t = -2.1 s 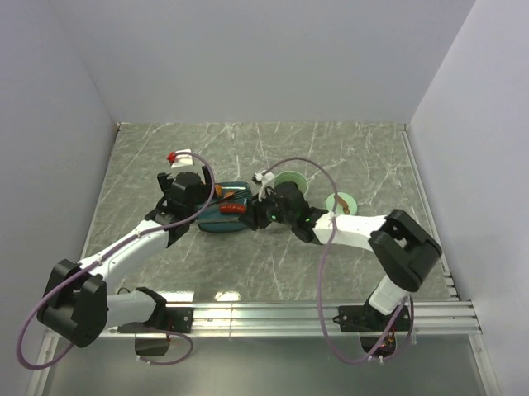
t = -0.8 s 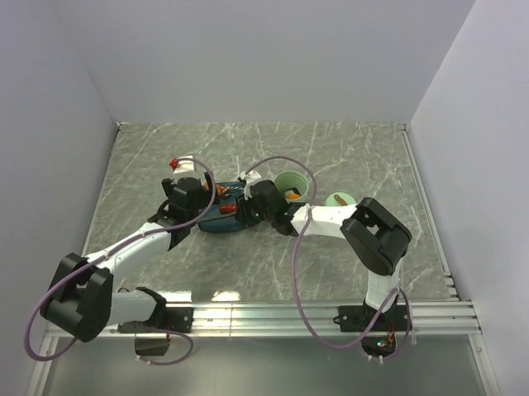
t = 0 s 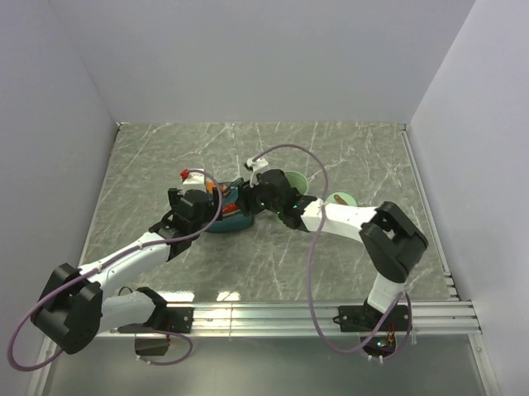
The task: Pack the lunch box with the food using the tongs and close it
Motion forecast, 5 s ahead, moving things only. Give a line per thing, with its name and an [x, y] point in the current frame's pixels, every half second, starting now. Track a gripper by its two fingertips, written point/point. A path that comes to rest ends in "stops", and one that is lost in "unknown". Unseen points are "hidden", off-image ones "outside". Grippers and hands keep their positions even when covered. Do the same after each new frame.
metal tongs: [221, 205] [222, 206] [224, 208] [223, 207] [222, 205] [222, 205] [221, 205] [217, 205] [208, 210] [203, 199] [184, 187]
red sausage: [232, 206] [233, 207] [234, 207] [234, 207] [234, 206] [234, 206] [234, 206] [233, 204] [227, 192] [226, 189] [223, 188]
orange fried chicken piece: [213, 188] hidden hidden hidden hidden hidden hidden hidden hidden [209, 198] [206, 197]
small striped orange meat piece: [224, 189] [223, 191] [225, 191] [224, 191] hidden hidden hidden [226, 191] hidden [215, 185] [212, 184]
robot's left gripper: [188, 204]/[216, 204] [192, 202]/[219, 212] [195, 203]/[218, 218] [198, 199]/[219, 215] [199, 202]/[220, 218] [200, 206]/[220, 222] [197, 206]/[218, 221] [206, 211]/[213, 216] [213, 212]/[213, 212] [208, 196]/[208, 196] [189, 182]/[189, 182]

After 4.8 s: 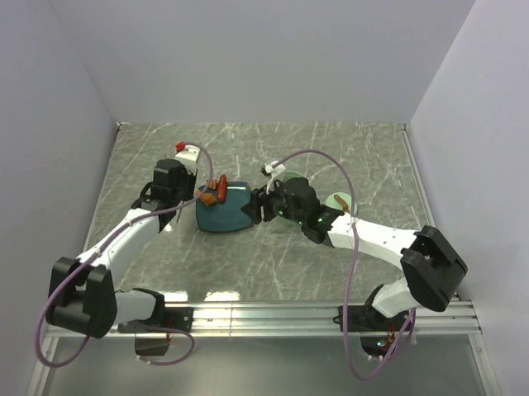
metal tongs: [185, 192] [182, 180] [185, 177] [186, 177] [186, 177] [186, 177] [191, 173] [182, 168] [188, 184] [200, 196] [213, 203]
robot's left gripper: [191, 184]/[191, 184] [191, 175]/[191, 175] [190, 173]/[198, 172] [162, 155]/[185, 150] [171, 184]/[194, 176] [175, 182]/[196, 175] [182, 179]/[196, 176] [174, 180]/[184, 178] [179, 187]/[191, 185] [197, 192]/[209, 192] [209, 208]/[220, 209]
robot's right gripper: [241, 208]/[254, 199] [244, 202]/[257, 192] [249, 202]/[262, 193] [248, 202]/[263, 193] [248, 203]/[263, 193] [247, 205]/[263, 195] [247, 205]/[263, 195] [247, 206]/[263, 196] [251, 203]/[268, 193] [277, 195]/[295, 186] [279, 195]/[298, 187]

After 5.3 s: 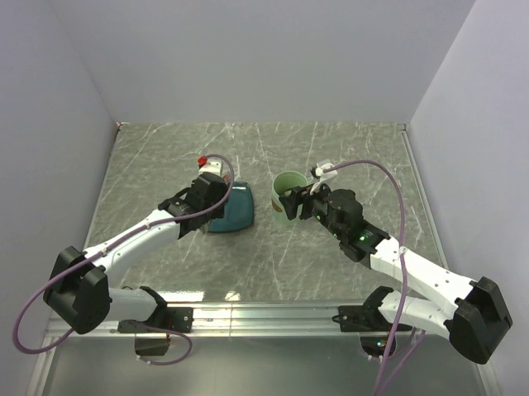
metal tongs: [214, 203] [217, 205] [217, 205] [219, 200] [223, 194] [235, 186] [249, 181] [258, 186] [266, 181] [235, 189] [211, 208]
red sausage: [225, 189] hidden hidden hidden [241, 175] [255, 167] [270, 166] [279, 173] hidden hidden hidden
robot's left gripper: [207, 205]/[219, 206] [209, 207]/[221, 208] [212, 209]/[219, 210] [211, 199]/[219, 200] [217, 201]/[224, 202] [226, 193]/[234, 195] [239, 195]/[247, 198] [248, 200]/[255, 203] [248, 195]/[263, 203] [210, 198]/[229, 200] [200, 213]/[218, 212]
robot's right gripper: [280, 196]/[299, 188] [281, 197]/[299, 189] [282, 197]/[300, 190] [283, 197]/[302, 189] [291, 193]/[310, 186] [308, 188]/[328, 184] stops

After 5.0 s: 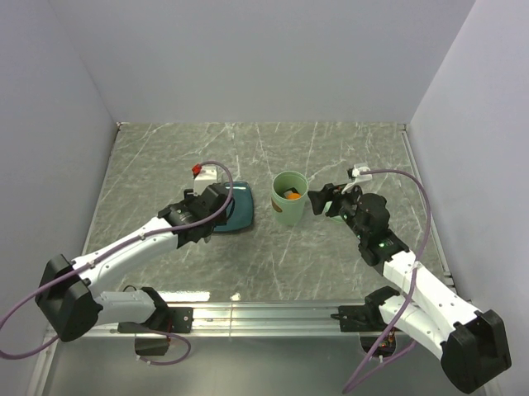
metal tongs: [211, 208] [207, 217] [206, 216] [209, 215] [211, 214] [212, 212] [209, 205] [215, 194] [240, 170] [264, 150] [267, 145]
orange fried chicken piece: hidden hidden hidden hidden hidden hidden hidden hidden [252, 192] [262, 197] [264, 198]
robot's left gripper: [200, 213]/[218, 212] [195, 223]/[213, 221] [195, 222]/[213, 220] [197, 224]/[215, 223] [199, 219]/[216, 218] [204, 219]/[211, 219] [202, 214]/[208, 214] [211, 203]/[216, 203] [246, 183]/[248, 183] [247, 182]/[254, 184] [232, 162]/[252, 171]

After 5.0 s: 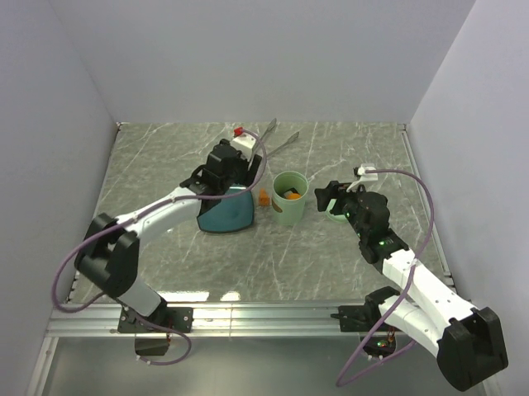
metal tongs: [267, 145] [267, 145] [267, 145] [267, 145] [265, 146] [264, 146] [264, 146] [264, 146] [265, 146] [262, 146] [248, 145]
robot's left gripper: [234, 159]/[254, 169] [250, 147]/[263, 161] [256, 152]/[267, 165] [255, 155]/[266, 167] [251, 148]/[267, 164] [253, 136]/[269, 153] [250, 143]/[264, 159] [250, 146]/[264, 161] [249, 146]/[262, 159] [255, 151]/[260, 157] [244, 146]/[248, 149]

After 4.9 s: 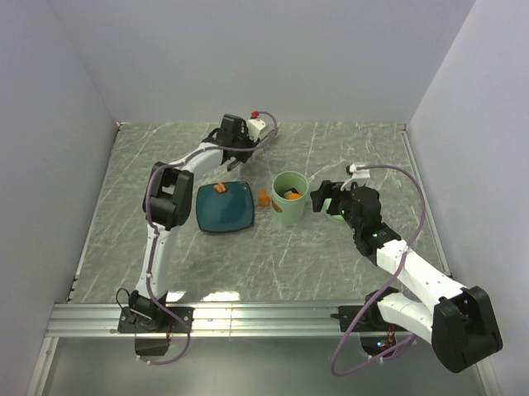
metal tongs: [251, 148] [238, 139] [231, 172] [225, 188] [222, 199] [225, 204] [227, 206] [228, 209] [226, 206] [228, 205] [237, 209]
robot's left gripper: [248, 153]/[252, 156] [234, 144]/[240, 147] [225, 181]/[233, 184] [212, 192]/[222, 194] [207, 202]/[220, 204] [209, 208]/[222, 210] [210, 211]/[224, 213] [213, 214]/[222, 216] [214, 209]/[220, 210] [215, 209]/[222, 210] [222, 211]/[236, 216]

